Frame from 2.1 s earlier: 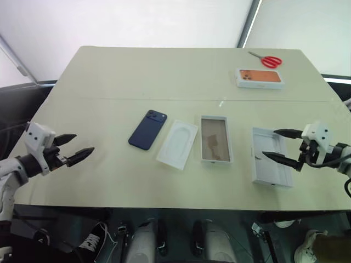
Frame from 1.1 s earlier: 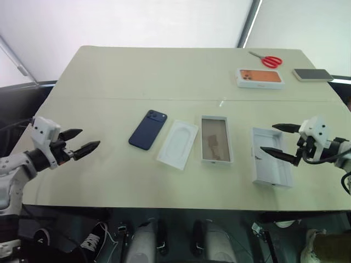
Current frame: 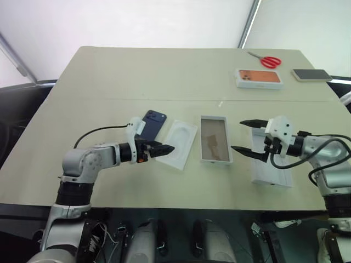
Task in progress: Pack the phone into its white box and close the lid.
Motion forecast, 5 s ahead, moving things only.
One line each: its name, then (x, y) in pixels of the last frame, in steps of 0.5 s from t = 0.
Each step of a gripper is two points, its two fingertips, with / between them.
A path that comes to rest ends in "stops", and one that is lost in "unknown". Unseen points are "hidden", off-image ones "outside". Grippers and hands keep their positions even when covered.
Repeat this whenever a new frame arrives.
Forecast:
white insert tray: (178, 145) (178, 145) (180, 142) (173, 131) (171, 120) (171, 112) (176, 115) (188, 123) (193, 132) (193, 138) (191, 139)
white box base: (216, 140) (216, 140) (216, 140) (216, 140) (214, 140) (205, 140) (195, 141) stops
left gripper: (163, 144)/(175, 148) (172, 146)/(177, 146) (168, 153)/(172, 151) (162, 143)/(165, 141) (159, 133)/(162, 131) (161, 126)/(163, 124) (165, 128)/(168, 127) (176, 135)/(179, 134) (182, 140)/(186, 139) (185, 141)/(191, 140) (177, 131)/(182, 130)
right gripper: (239, 123)/(230, 146) (241, 122)/(231, 145) (238, 123)/(229, 146) (225, 135)/(219, 157) (209, 153)/(208, 164) (200, 157)/(199, 164) (192, 145)/(190, 168) (221, 124)/(214, 147) (229, 118)/(219, 140) (230, 118)/(220, 139) (223, 111)/(212, 133)

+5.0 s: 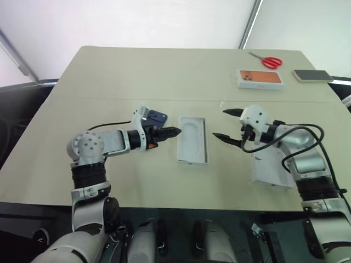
dark blue phone: (148, 130) (148, 130) (148, 130) (147, 130) (146, 130) (146, 130) (147, 130) (149, 132) (151, 133) (154, 133) (157, 133)
left gripper: (177, 131)/(182, 130) (152, 122)/(156, 122) (145, 120)/(148, 121) (141, 121)/(144, 121) (135, 121)/(138, 120) (135, 130)/(140, 127) (138, 130)/(146, 127) (139, 132)/(148, 129) (141, 133)/(150, 132) (144, 133)/(153, 132) (147, 131)/(155, 130)
right gripper: (223, 111)/(212, 133) (187, 123)/(185, 127) (183, 128)/(182, 130) (184, 126)/(183, 129) (175, 118)/(173, 119) (154, 127)/(152, 129) (156, 131)/(155, 133) (157, 131)/(156, 134) (159, 132)/(157, 134) (161, 131)/(160, 134) (163, 130)/(162, 132)

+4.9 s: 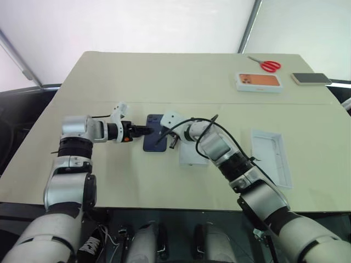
dark blue phone: (156, 133) (157, 133) (155, 134) (151, 135) (153, 132) (152, 133) (151, 134) (148, 131) (145, 128) (146, 126) (148, 128)
gray phone with black screen: (309, 78) (309, 78) (306, 76) (302, 75) (309, 77) (307, 76) (304, 75) (304, 75) (304, 75) (304, 75) (309, 77)
left gripper: (146, 131)/(155, 130) (147, 131)/(155, 130) (145, 133)/(153, 131) (143, 137)/(151, 135) (150, 135)/(159, 133) (150, 139)/(157, 136) (149, 142)/(155, 139) (147, 141)/(152, 138) (145, 137)/(149, 134) (146, 136)/(151, 133) (148, 139)/(152, 136)
right gripper: (163, 130)/(162, 133) (164, 129)/(163, 131) (162, 130)/(161, 133) (159, 134)/(158, 136) (160, 133)/(159, 135) (159, 133)/(158, 136) (159, 134)/(158, 136) (160, 127)/(158, 131) (172, 134)/(166, 155) (188, 152)/(187, 172) (187, 156)/(186, 162)

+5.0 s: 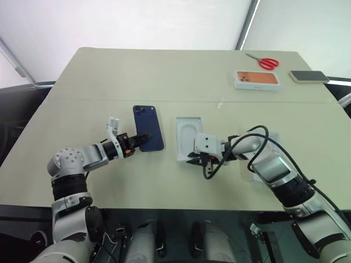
dark blue phone: (148, 128) (148, 129) (146, 126) (157, 125) (158, 122) (146, 113) (145, 118) (153, 123) (172, 131) (177, 132) (180, 134)
white insert tray: (190, 139) (183, 138) (175, 136) (177, 136) stops
white box base: (190, 140) (183, 139) (175, 138) (177, 138) stops
gray phone with black screen: (309, 77) (304, 75) (302, 74) (305, 75) (305, 75) (309, 77) stops
left gripper: (148, 139)/(152, 136) (148, 139)/(152, 136) (147, 136)/(152, 133) (156, 136)/(161, 133) (157, 133)/(162, 130) (146, 125)/(151, 122) (145, 129)/(150, 126) (153, 134)/(158, 130) (169, 141)/(175, 139) (172, 139)/(179, 137) (170, 135)/(177, 133)
right gripper: (187, 156)/(186, 162) (180, 154)/(178, 160) (168, 150)/(167, 172) (174, 145)/(171, 165) (184, 133)/(179, 151) (179, 131)/(177, 133) (171, 140)/(170, 142) (180, 133)/(179, 135) (205, 131)/(203, 133) (203, 131)/(202, 132) (200, 130)/(199, 132)

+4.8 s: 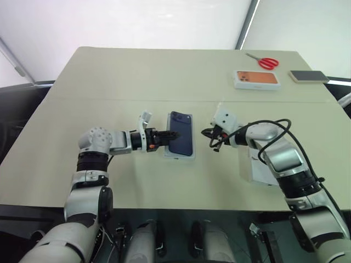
dark blue phone: (180, 134) (180, 135) (179, 135) (186, 137) (203, 141) (220, 145) (227, 147) stops
white insert tray: (179, 136) (179, 136) (179, 136) (186, 137) (203, 141) (220, 146) (227, 147) stops
white box base: (180, 137) (180, 137) (180, 137) (186, 138) (204, 142) (221, 146) (228, 148) stops
white box lid with blue phone picture: (268, 157) (268, 157) (268, 157) (270, 159) (273, 161) (274, 161) (275, 162) (279, 164) (287, 167) (291, 167) (292, 167)
gray phone with black screen: (309, 77) (309, 77) (309, 77) (312, 78) (317, 81) stops
left gripper: (173, 138)/(180, 135) (167, 132)/(172, 130) (162, 132)/(166, 131) (168, 138)/(170, 137) (187, 142)/(189, 141) (204, 145)/(205, 144) (210, 147)/(211, 146) (203, 145)/(205, 145) (195, 140)/(198, 140) (186, 136)/(188, 135) (172, 134)/(176, 138)
right gripper: (202, 131)/(201, 133) (198, 130)/(197, 131) (196, 131)/(195, 133) (201, 135)/(200, 137) (218, 139)/(217, 141) (236, 144)/(235, 146) (243, 146)/(242, 148) (248, 150)/(247, 152) (256, 163)/(255, 164) (262, 170)/(261, 172) (257, 153)/(254, 158)

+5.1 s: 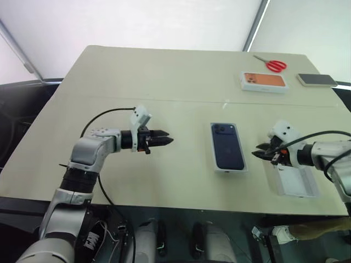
white box lid with blue phone picture: (292, 167) (294, 167) (292, 166) (291, 165) (286, 161) (236, 110) (209, 112) (204, 129) (205, 141) (218, 147) (222, 149)
left gripper: (169, 134)/(174, 140) (168, 138)/(172, 159) (171, 138)/(175, 159) (173, 139)/(178, 160) (175, 139)/(181, 160) (170, 126)/(180, 143) (175, 126)/(184, 137) (186, 130)/(191, 135) (197, 132)/(199, 134) (209, 131)/(211, 133) (204, 139)/(206, 141)
right gripper: (256, 147)/(251, 153) (285, 148)/(266, 160) (281, 155)/(267, 163) (277, 162)/(268, 167) (270, 164)/(267, 166) (229, 115)/(225, 113) (206, 115)/(202, 112) (201, 129)/(198, 126) (206, 134)/(201, 132) (239, 120)/(225, 120) (245, 121)/(235, 122)

